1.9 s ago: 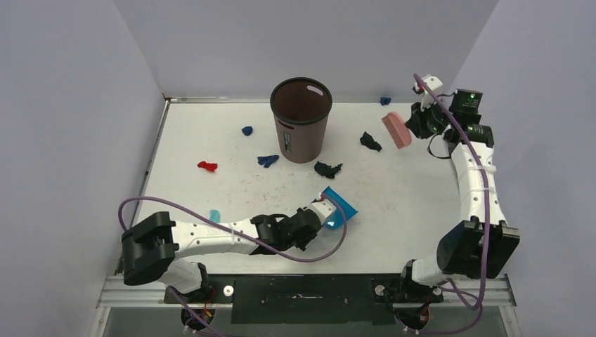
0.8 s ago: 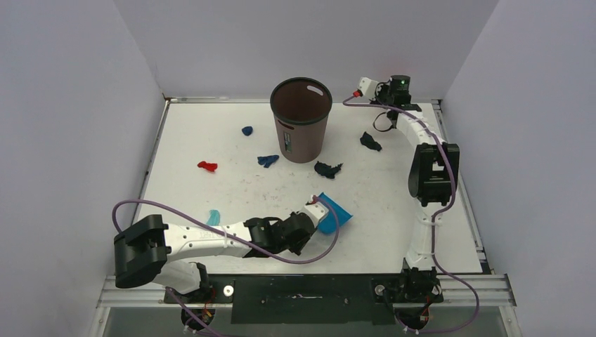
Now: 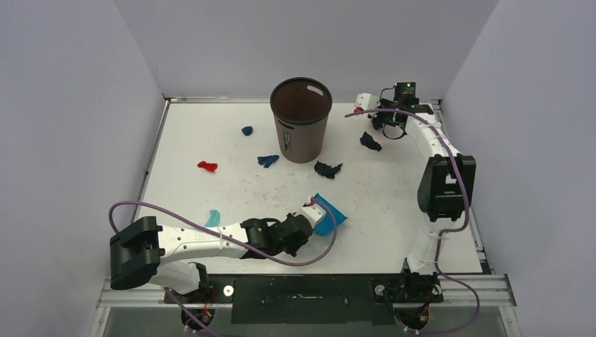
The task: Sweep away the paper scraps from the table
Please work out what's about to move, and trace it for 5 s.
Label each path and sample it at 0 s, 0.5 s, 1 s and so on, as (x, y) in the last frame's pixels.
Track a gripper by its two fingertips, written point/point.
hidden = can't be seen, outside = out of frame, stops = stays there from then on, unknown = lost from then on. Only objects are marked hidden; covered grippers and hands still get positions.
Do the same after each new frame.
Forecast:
blue dustpan: (326, 216) (311, 198) (308, 196) (315, 196) (324, 199) (333, 206) (327, 208) (330, 198) (333, 197) (331, 190) (330, 174)
pink hand brush: hidden hidden (388, 132) (348, 149) (343, 172) (359, 155) (374, 153) (362, 159) (347, 175) (354, 167) (385, 162)
crumpled dark blue paper scrap: (376, 123) (375, 127) (375, 128) (342, 161) (335, 188) (346, 177) (346, 173) (345, 174) hidden hidden hidden
black paper scrap: (371, 142) (371, 142) (371, 142) (357, 165) hidden (347, 157) (353, 162) (350, 167) (341, 195) (339, 195) (337, 183)
jagged black paper scrap: (327, 169) (327, 169) (327, 169) (327, 169) hidden hidden hidden hidden hidden (332, 183) (330, 168)
robot's left gripper: (296, 237)/(300, 241) (285, 220)/(290, 224) (284, 211)/(288, 214) (288, 211)/(292, 214) (298, 211)/(302, 215) (304, 217)/(308, 221) (301, 220)/(305, 224) (304, 213)/(308, 216) (307, 212)/(311, 216) (305, 210)/(309, 213) (306, 200)/(310, 204)
robot's right gripper: (382, 116)/(383, 113) (394, 103)/(396, 100) (383, 120)/(385, 118) (349, 144)/(351, 142) (334, 166)/(335, 164) (355, 146)/(357, 143) (371, 148)/(373, 146) (356, 153)/(358, 151) (346, 167)/(348, 165) (356, 158)/(357, 156) (397, 142)/(399, 140)

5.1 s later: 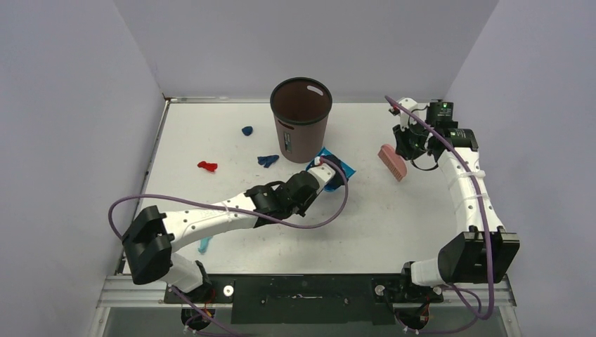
blue dustpan: (330, 169) (300, 169) (235, 171) (207, 181) (206, 182) (234, 182) (272, 195) (298, 207) (309, 206) (317, 203) (322, 204)
pink hand brush: (394, 161) (356, 165) (276, 215) (225, 234) (251, 205) (313, 191) (343, 174) (357, 159) (366, 146) (348, 165) (334, 182)
light blue paper scrap: (209, 232) (209, 232) (209, 232) (214, 226) (248, 195) (303, 186) (334, 178) (342, 166) (342, 165) (339, 171) (330, 194)
black paper scrap: (336, 179) (306, 177) (243, 180) (221, 184) (220, 183) (249, 183) (285, 195) (310, 205) (321, 205) (331, 202) (331, 208)
jagged black paper scrap: (330, 163) (298, 160) (233, 163) (207, 171) hidden hidden hidden hidden hidden hidden hidden
robot's left gripper: (303, 196)/(308, 200) (272, 199)/(278, 203) (216, 208)/(223, 210) (196, 215)/(203, 216) (196, 215)/(203, 215) (219, 211)/(226, 213) (252, 223)/(258, 226) (276, 229)/(281, 232) (288, 226)/(292, 229) (297, 220)/(301, 223) (299, 222)/(303, 226)
robot's right gripper: (397, 151)/(400, 149) (361, 157)/(363, 154) (276, 206)/(276, 203) (227, 214)/(228, 213) (263, 179)/(265, 179) (327, 175)/(329, 175) (349, 161)/(351, 159) (364, 147)/(366, 145) (362, 140)/(364, 138) (338, 160)/(340, 158) (330, 175)/(332, 173)

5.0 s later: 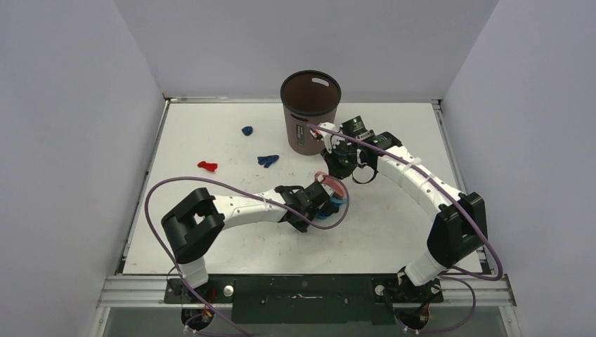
blue dustpan: (322, 204) (325, 200) (324, 190) (323, 180) (312, 163) (295, 133) (293, 103) (297, 84) (287, 71) (287, 65) (293, 64)
pink hand brush: (332, 183) (337, 180) (355, 180) (374, 179) (365, 182) (351, 190) stops
light blue paper scrap: (330, 195) (326, 190) (327, 177) (328, 163) (318, 145) (300, 115) (297, 86) (303, 68) (300, 64) hidden hidden
black paper scrap: (331, 209) (333, 207) (333, 195) (333, 182) (321, 169) (305, 138) (301, 115) hidden hidden hidden hidden
jagged black paper scrap: hidden hidden hidden (320, 168) (310, 153) (294, 123) (290, 101) hidden (286, 68) hidden hidden
robot's left gripper: (299, 223)/(303, 227) (301, 227)/(305, 231) (304, 221)/(308, 224) (298, 207)/(303, 211) (288, 195)/(293, 198) (270, 163)/(275, 166) (268, 134)/(273, 137) (273, 112)/(278, 115) (262, 100)/(267, 104) (265, 85)/(267, 90) (270, 81)/(271, 86)
robot's right gripper: (330, 175)/(332, 173) (343, 159)/(346, 157) (379, 146)/(382, 144) (389, 165)/(392, 164) (375, 166)/(378, 166) (364, 175)/(365, 174) stops

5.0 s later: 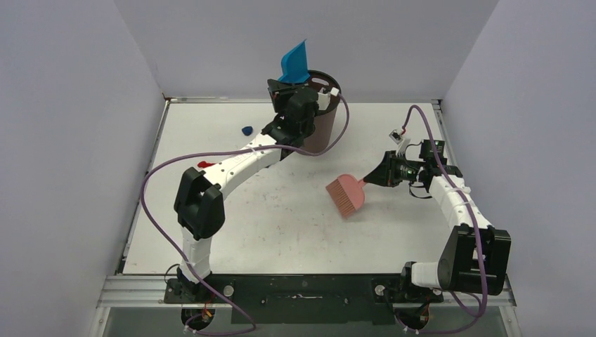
blue dustpan: (293, 64) (266, 69) (214, 108) (166, 153) (135, 157) (136, 156) (143, 154) stops
pink hand brush: (347, 194) (340, 191) (304, 183) (263, 176) (261, 128) (257, 131) (260, 148) hidden hidden (222, 158) (217, 166)
small dark blue paper scrap: (247, 130) (247, 130) hidden (247, 130) (247, 130) hidden hidden hidden (266, 197) (266, 197) hidden
long dark blue paper scrap: hidden hidden (267, 160) hidden (267, 160) (267, 160) hidden hidden (281, 195) (281, 195) hidden
robot's left gripper: (270, 81)/(271, 86) (252, 86)/(255, 91) (204, 161)/(210, 161) (177, 186)/(183, 184) (162, 193)/(167, 189) (166, 191)/(171, 187) (169, 190)/(175, 187) stops
robot's right gripper: (365, 179)/(366, 178) (363, 178)/(365, 177) (312, 158)/(313, 155) (257, 171)/(257, 167) (250, 144)/(250, 141) (254, 132)/(254, 130) (254, 149)/(253, 146) (271, 188)/(270, 185) (240, 157)/(239, 153) (220, 166)/(220, 163) (215, 180)/(214, 178)

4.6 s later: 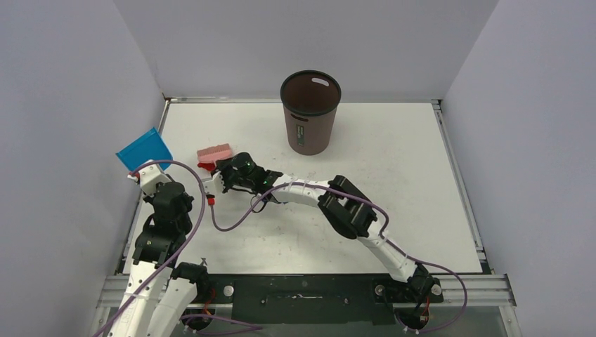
blue dustpan: (145, 153) (148, 153) (165, 151) (231, 148) (278, 197) (281, 238) (282, 244) (288, 239) (293, 232) (288, 213) (289, 201)
pink hand brush: (216, 156) (217, 170) (256, 192) hidden (359, 172) (349, 183) (329, 195) (307, 209) (300, 210) (311, 184) (333, 176)
red paper scrap: (208, 167) hidden hidden (284, 221) (284, 221) (284, 221) (284, 221) hidden hidden hidden hidden
long dark blue paper scrap: hidden hidden hidden (324, 212) (324, 212) (324, 212) (320, 215) (307, 231) (300, 237) (298, 220) (301, 210)
robot's left gripper: (171, 189)/(176, 186) (172, 189)/(178, 186) (181, 188)/(186, 185) (223, 181)/(229, 180) (264, 225)/(269, 227) (256, 267)/(262, 269) (253, 273)/(258, 276) (261, 265)/(265, 268) (267, 254)/(272, 258) (267, 239)/(272, 241) (266, 237)/(271, 239)
robot's right gripper: (216, 166)/(215, 163) (218, 183)/(216, 181) (260, 203)/(258, 201) (317, 201)/(316, 198) (352, 171)/(354, 168) (349, 172)/(352, 170) (329, 185)/(331, 183) (297, 202)/(299, 200) (301, 195)/(302, 192) (316, 165)/(318, 162) (351, 148)/(353, 146)

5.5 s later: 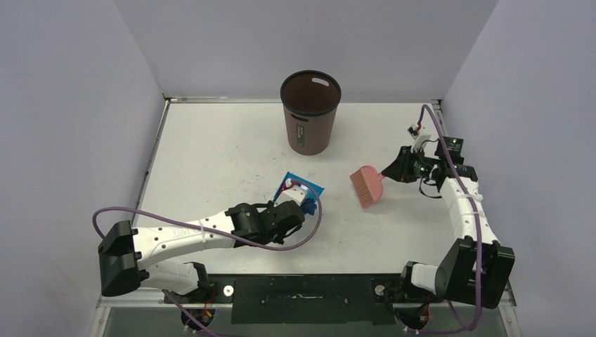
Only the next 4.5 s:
blue dustpan: (297, 194) (322, 153) (322, 92) (298, 62) (289, 56) (290, 61) (291, 55) (287, 58) (290, 85) (306, 130)
long dark blue paper scrap: (308, 206) (333, 167) (331, 111) (310, 87) hidden hidden hidden hidden hidden hidden
robot's left gripper: (276, 227)/(281, 230) (300, 186)/(305, 189) (306, 131)/(311, 134) (274, 101)/(279, 104) (259, 81)/(262, 85) (262, 78)/(263, 83) (261, 73)/(262, 77) (256, 81)/(258, 85) (252, 110)/(256, 114) (283, 166)/(288, 170)

